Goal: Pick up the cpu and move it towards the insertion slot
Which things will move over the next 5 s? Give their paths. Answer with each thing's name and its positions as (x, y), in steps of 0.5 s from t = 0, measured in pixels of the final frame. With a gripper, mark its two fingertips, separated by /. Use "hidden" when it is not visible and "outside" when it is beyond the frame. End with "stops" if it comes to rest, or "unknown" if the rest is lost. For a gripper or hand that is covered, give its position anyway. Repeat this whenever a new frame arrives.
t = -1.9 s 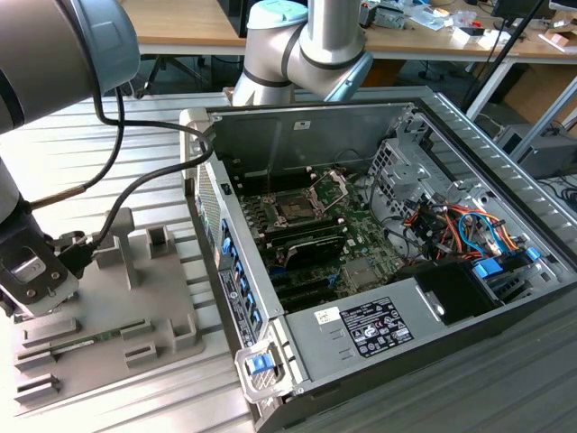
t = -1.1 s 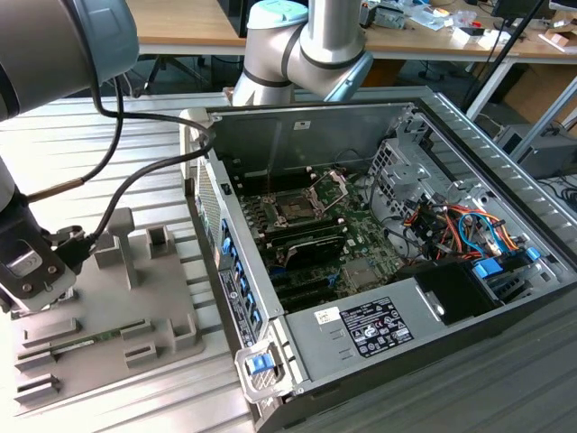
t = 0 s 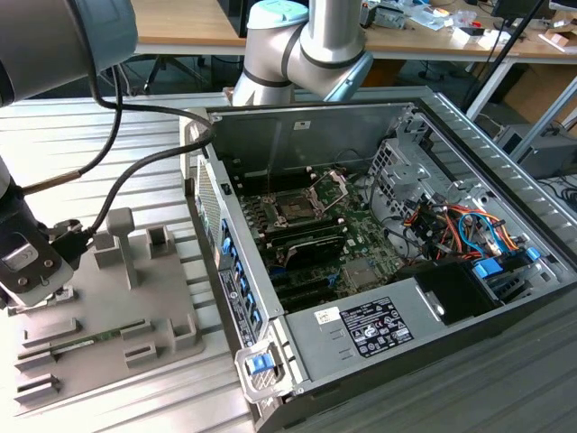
silver square CPU: (27, 294) (26, 292) (24, 290) (23, 289) (21, 287) (21, 286) (20, 285) (19, 283) (18, 281) stops
gripper: (8, 298)/(51, 289) (7, 296)/(51, 287) (5, 294)/(50, 286) (4, 292)/(50, 284) (2, 291)/(49, 283) (2, 289)/(48, 282) (1, 288)/(48, 281) (1, 287)/(48, 280) (1, 285)/(47, 278) stops

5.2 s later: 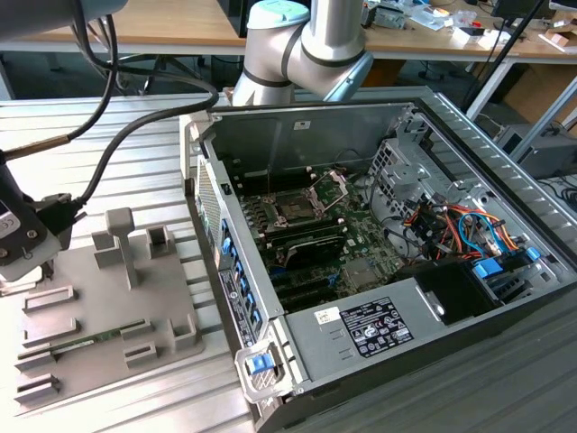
silver square CPU: (16, 276) (15, 275) (15, 274) (14, 272) (13, 271) (13, 270) (12, 269) stops

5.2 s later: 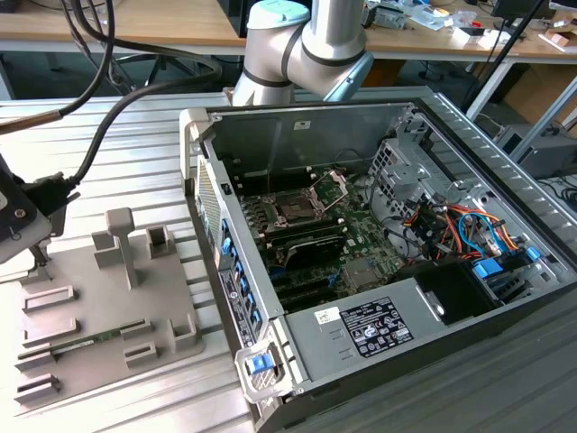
silver square CPU: (10, 264) (9, 264) (9, 263) (8, 262) (8, 261) (7, 260) (7, 258) (6, 257) stops
gripper: (0, 271)/(41, 265) (0, 270)/(40, 264) (0, 269)/(39, 264) (0, 268)/(38, 263) (0, 267)/(37, 262) (0, 266)/(37, 260) (0, 265)/(36, 259) (0, 263)/(35, 258) (0, 262)/(35, 257) stops

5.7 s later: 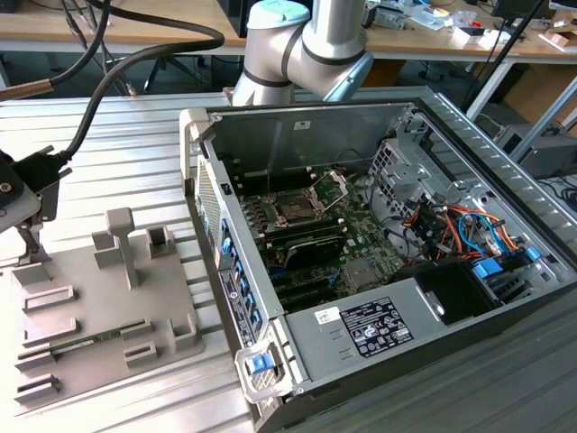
silver square CPU: (5, 251) (4, 247) (3, 244) (3, 242) (3, 240) (2, 238) (1, 235) (1, 232) (1, 230) stops
gripper: (0, 257)/(32, 252) (0, 254)/(31, 249) (0, 251)/(30, 246) (0, 249)/(29, 245) (0, 247)/(28, 243) (0, 245)/(26, 240) (0, 242)/(25, 238) (0, 240)/(24, 236) (0, 238)/(23, 234) stops

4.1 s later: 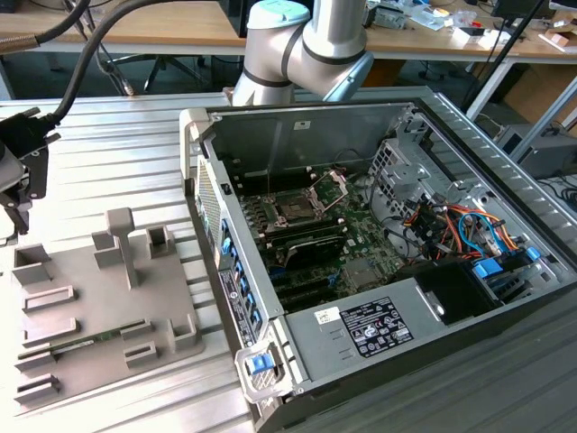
silver square CPU: (1, 230) (1, 229) (0, 227) (0, 226) (0, 224) (0, 221) (0, 219) (0, 217) (0, 215) stops
gripper: (0, 237)/(23, 234) (0, 236)/(21, 232) (0, 235)/(20, 231) (0, 233)/(19, 229) (0, 231)/(18, 227) (0, 228)/(16, 225) (0, 225)/(15, 222) (0, 223)/(14, 220) (0, 221)/(12, 218) stops

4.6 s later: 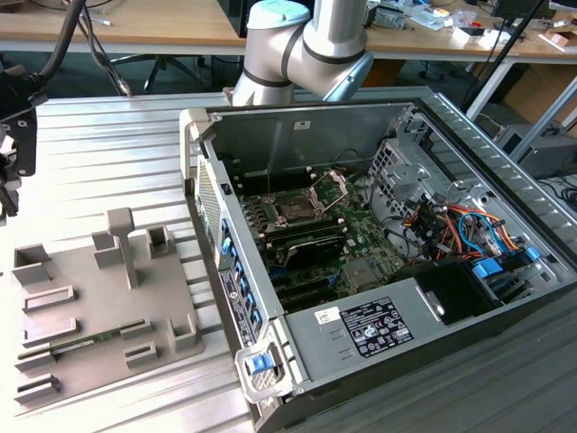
gripper: (0, 218)/(11, 216) (0, 216)/(10, 214) (0, 214)/(9, 212) (0, 212)/(8, 210) (0, 210)/(7, 208) (0, 208)/(6, 206) (0, 206)/(5, 205) (0, 204)/(4, 203) (0, 202)/(3, 202) stops

